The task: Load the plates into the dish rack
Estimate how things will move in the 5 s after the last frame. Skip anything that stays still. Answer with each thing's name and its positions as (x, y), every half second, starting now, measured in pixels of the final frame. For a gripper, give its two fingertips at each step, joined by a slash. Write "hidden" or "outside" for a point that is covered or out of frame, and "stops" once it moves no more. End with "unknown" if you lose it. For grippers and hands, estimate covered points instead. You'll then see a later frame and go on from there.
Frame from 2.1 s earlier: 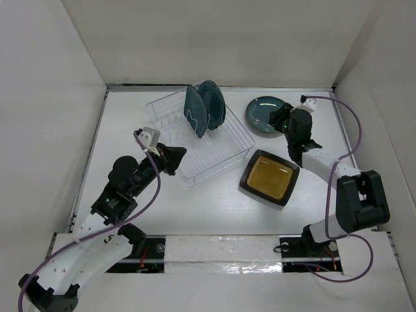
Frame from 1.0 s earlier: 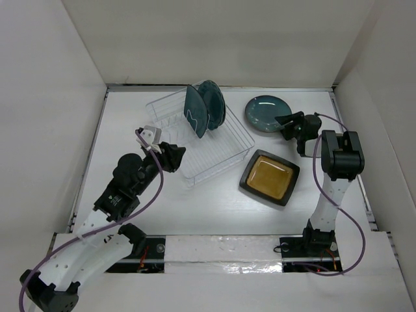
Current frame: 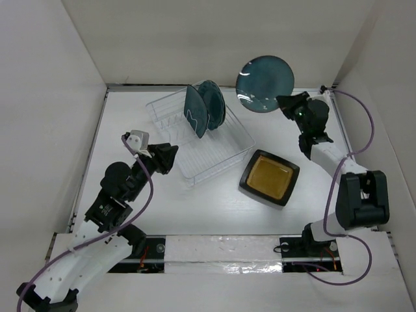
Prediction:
round teal plate: (265, 84) (188, 75) (192, 99) (190, 105) (187, 110) stops
robot's left gripper: (169, 143)/(176, 145) (154, 143)/(155, 143) (155, 142)/(159, 143) (156, 143)/(161, 144) (157, 143)/(162, 144) (159, 143)/(163, 144) stops
robot's right gripper: (277, 96)/(277, 97) (209, 76)/(210, 76) (207, 95)/(208, 95) (202, 96)/(203, 96) (196, 107)/(197, 107) (189, 108)/(199, 106) (238, 110)/(238, 110) (297, 159)/(306, 167) (287, 174)/(294, 183) (308, 172)/(309, 174) (296, 169)/(303, 178)

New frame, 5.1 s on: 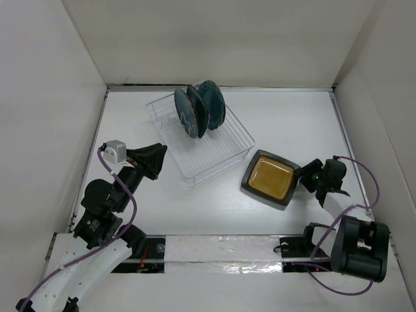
square amber plate with black rim: (271, 177) (273, 171) (284, 164) (283, 163) (280, 161) (292, 152) (282, 129) (218, 109) (193, 103) (181, 100) (179, 106)
robot's right gripper: (293, 171)/(299, 178) (302, 169)/(304, 171) (307, 160)/(311, 167) (302, 159)/(306, 168) (299, 165)/(300, 166) (314, 154)/(314, 155) (320, 119)/(321, 119) (235, 91)/(236, 92) (193, 75)/(194, 75) (188, 81)/(189, 81) (187, 91)/(188, 91)

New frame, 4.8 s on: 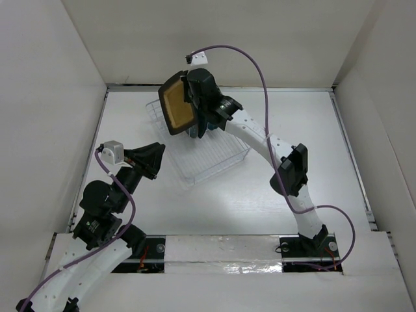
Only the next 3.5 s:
square amber plate with black rim: (179, 103) (180, 111) (177, 116) (177, 118) (174, 127) stops
robot's left gripper: (159, 143)/(164, 144) (161, 143)/(166, 144) (162, 143)/(166, 144) (162, 143)/(167, 144) (162, 143)/(167, 144) (157, 141)/(162, 143) (144, 141)/(148, 141) (156, 143)/(172, 143)
robot's right gripper: (186, 85)/(187, 85) (186, 92)/(187, 92) (182, 96)/(183, 96) (179, 97)/(180, 96) (166, 108)/(173, 105) (164, 109)/(176, 105) (176, 98)/(197, 93) (275, 121)/(279, 122)

